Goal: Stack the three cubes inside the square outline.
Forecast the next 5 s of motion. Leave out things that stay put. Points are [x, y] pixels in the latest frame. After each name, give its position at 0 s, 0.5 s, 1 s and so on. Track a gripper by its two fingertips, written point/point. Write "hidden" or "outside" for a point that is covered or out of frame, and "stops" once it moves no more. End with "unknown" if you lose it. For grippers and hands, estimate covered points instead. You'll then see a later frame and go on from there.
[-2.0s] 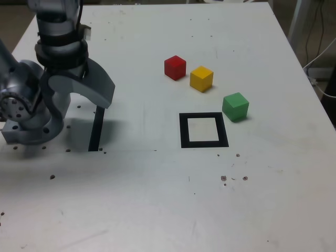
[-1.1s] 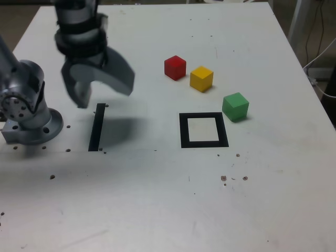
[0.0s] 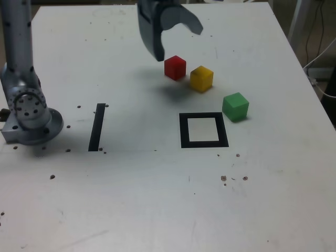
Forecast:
red cube: [175, 68] [175, 68] [175, 68] [175, 68] [175, 68] [171, 65] [175, 79] [188, 105] [198, 115] [199, 120] [198, 125]
gripper: [197, 47]/[160, 56] [192, 47]/[162, 56] [186, 64]/[159, 70] [179, 71]/[163, 75] [175, 72]/[168, 74] [166, 63]/[160, 65] [171, 83]/[165, 83] [187, 108]/[180, 108] [198, 118]/[191, 118] [205, 124]/[192, 124] [215, 128]/[188, 127]

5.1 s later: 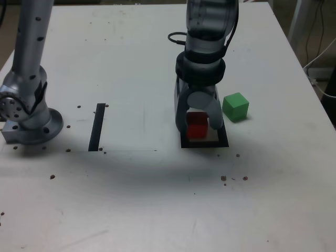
yellow cube: hidden hidden [202, 79] [202, 79] [202, 79] [204, 79] [206, 80] [204, 79] [202, 73] [208, 66] [201, 82]
gripper: [217, 129]/[188, 127] [230, 123]/[185, 121] [228, 83]/[180, 88] [219, 56]/[179, 66] [218, 59]/[184, 69] [222, 73]/[191, 82] [216, 79]/[196, 85] [202, 86]/[195, 88] [197, 75]/[192, 76] [205, 72]/[198, 72] [185, 92]/[178, 91]

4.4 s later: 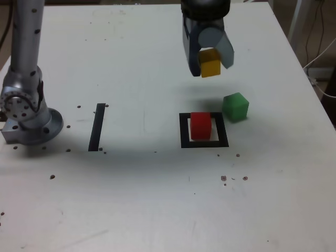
yellow cube: [209, 63] [203, 79] [196, 94] [198, 108] [201, 111] [202, 112] [203, 109] stops
gripper: [209, 69]/[202, 70] [190, 89]/[183, 88] [183, 100]/[175, 99] [198, 115]/[190, 114] [205, 117]/[193, 117] [223, 118]/[193, 118] [238, 109]/[192, 110] [228, 99]/[181, 100] [234, 46]/[184, 52] [249, 63]/[202, 53] [242, 96]/[211, 68]

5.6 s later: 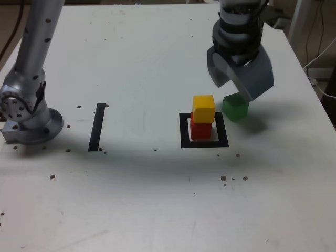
green cube: [235, 107] [234, 107] [228, 105] [224, 103] [225, 97] [227, 83] [215, 54] [201, 59] [199, 74] [199, 83] [203, 90]
gripper: [260, 108]/[230, 83] [251, 112]/[223, 88] [244, 115]/[219, 94] [236, 110]/[221, 97] [232, 96]/[225, 92] [231, 80]/[226, 79] [225, 43]/[220, 42] [197, 67]/[191, 67] [197, 72]/[191, 71] [196, 77]/[190, 76] [205, 84]/[198, 83]

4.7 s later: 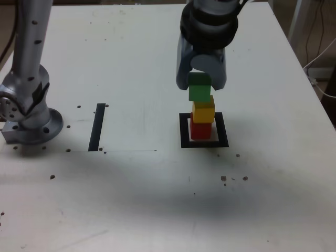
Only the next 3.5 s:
green cube: [200, 87] [205, 91] [205, 93] [204, 94] stops
gripper: [197, 81]/[191, 81] [206, 86]/[196, 85] [214, 90]/[193, 88] [230, 91]/[192, 87] [235, 84]/[188, 80] [227, 81]/[179, 77] [175, 81]/[123, 73] [140, 106]/[91, 98]

